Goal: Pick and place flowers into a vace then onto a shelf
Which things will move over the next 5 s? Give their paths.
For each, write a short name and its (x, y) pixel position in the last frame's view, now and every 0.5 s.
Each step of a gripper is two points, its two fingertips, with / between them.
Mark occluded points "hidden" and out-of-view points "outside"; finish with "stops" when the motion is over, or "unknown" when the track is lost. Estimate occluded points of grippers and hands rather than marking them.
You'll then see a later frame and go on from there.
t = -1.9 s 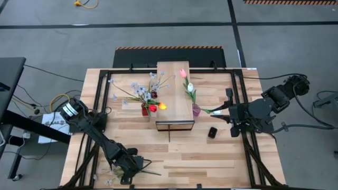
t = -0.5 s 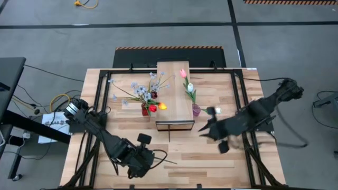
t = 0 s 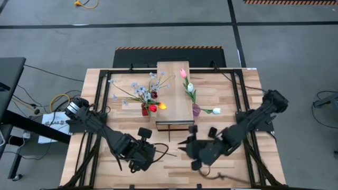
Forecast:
white flower bunch: (143, 149) (142, 149) (142, 149) (142, 149) (142, 149) (141, 149) (139, 149) (139, 160) (156, 116) (202, 37) (212, 41)
robot's left gripper: (148, 148)/(147, 149) (149, 145)/(149, 145) (149, 145)/(149, 145) (149, 145)/(149, 145) (150, 146)/(150, 146) (150, 146)/(149, 150) (153, 148)/(151, 158) (146, 115)/(147, 127) (133, 104)/(136, 116) (135, 106)/(139, 118) (136, 105)/(140, 117)
robot's right gripper: (178, 146)/(178, 143) (162, 156)/(161, 151) (155, 149)/(155, 143) (155, 146)/(155, 143) (156, 144)/(156, 144) (156, 144)/(156, 144) (157, 145)/(157, 145) (159, 162)/(159, 162) (184, 118)/(184, 118) (214, 64)/(214, 64) (217, 64)/(217, 64)

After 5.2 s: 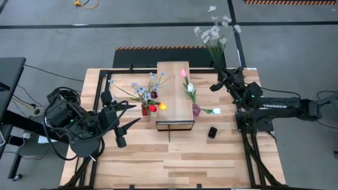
white flower bunch: (216, 42) (212, 44) (204, 60) (197, 73) (212, 76) (228, 84) (238, 83) (226, 79) (214, 75) (209, 74) (209, 74)
robot's left gripper: (136, 106)/(140, 117) (137, 107)/(141, 119) (137, 106)/(141, 118) (137, 107)/(141, 118) (159, 109)/(158, 122) (187, 74)/(188, 85) (209, 75)/(208, 86) (210, 72)/(210, 83) (212, 72)/(213, 83) (213, 78)/(213, 79) (211, 81)/(211, 81)
robot's right gripper: (217, 63)/(217, 63) (219, 60)/(219, 60) (213, 74)/(213, 74) (205, 86)/(205, 86) (217, 86)/(217, 86) (225, 90)/(225, 90) (228, 86)/(228, 86) (221, 80)/(221, 80) (212, 79)/(212, 79) (211, 80)/(211, 79) (201, 85)/(200, 77)

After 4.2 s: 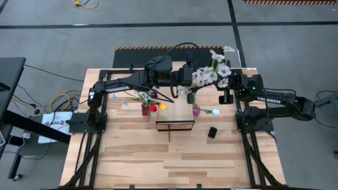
white flower bunch: (209, 73) (209, 74) (209, 75) (210, 75) (212, 74) (210, 69) (208, 66) (211, 66) (213, 67) (213, 71) (212, 76)
robot's left gripper: (213, 74)/(213, 83) (212, 80)/(212, 80) (210, 83)/(210, 83) (210, 83)/(210, 83) (210, 82)/(210, 82) (201, 78)/(202, 88) (169, 58)/(173, 70) (152, 63)/(155, 75) (144, 57)/(149, 69) stops
robot's right gripper: (212, 79)/(212, 79) (205, 81)/(205, 77) (202, 85)/(201, 78) (203, 85)/(202, 80) (201, 82)/(201, 82) (201, 77)/(201, 77) (205, 61)/(205, 61) (209, 64)/(209, 64) (205, 81)/(205, 81) (204, 90)/(204, 90) (203, 96)/(203, 95)

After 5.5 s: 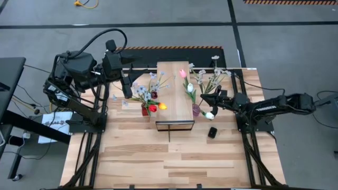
white flower bunch: (209, 80) (205, 83) (200, 87) (197, 89) (194, 90) (192, 92) (193, 92) (196, 92) stops
pink tulip: (186, 83) (189, 82) (187, 83) (187, 84) (187, 84) (187, 84) (189, 83) (193, 82) stops
robot's right gripper: (200, 95)/(200, 95) (198, 98)/(198, 98) (196, 100)/(196, 100) (195, 103)/(195, 102) (195, 105)/(195, 103) (195, 108)/(195, 102) (195, 109)/(195, 102) (195, 110)/(196, 103) (199, 109)/(200, 103) (205, 101)/(208, 96) (215, 90)/(220, 86)

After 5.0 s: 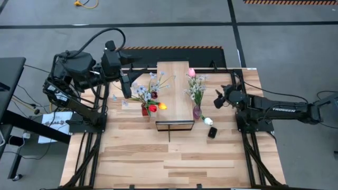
robot's left gripper: (142, 58)/(147, 69) (122, 63)/(125, 73) (121, 74)/(122, 85) (121, 83)/(120, 93) (122, 83)/(121, 94) (121, 92)/(118, 103) (131, 125)/(125, 136) (157, 144)/(155, 154) (164, 152)/(162, 161) (170, 149)/(169, 158) (170, 144)/(171, 151)
robot's right gripper: (215, 90)/(220, 86) (225, 74)/(229, 72) (215, 92)/(216, 87) (202, 131)/(202, 126) (206, 143)/(208, 138) (199, 162)/(201, 157) (199, 170)/(202, 163) (209, 172)/(213, 164) (219, 170)/(220, 161) (228, 172)/(228, 164) (235, 176)/(234, 169)

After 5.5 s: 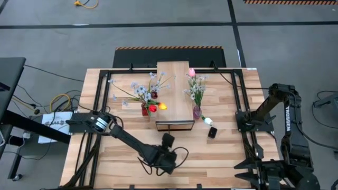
pale pink flower bunch: (170, 112) (170, 112) (170, 112) (170, 112) (172, 113) (175, 116) (177, 118) (178, 124) (176, 131) (175, 138) (174, 144)
robot's left gripper: (170, 143)/(167, 149) (174, 139)/(173, 145) (171, 145)/(175, 150) (169, 141)/(174, 145) (167, 137)/(172, 139) (167, 138)/(170, 140) (168, 142)/(168, 142) (166, 144)/(166, 144) (156, 148)/(156, 148) (154, 160)/(154, 160) (147, 175)/(147, 175)

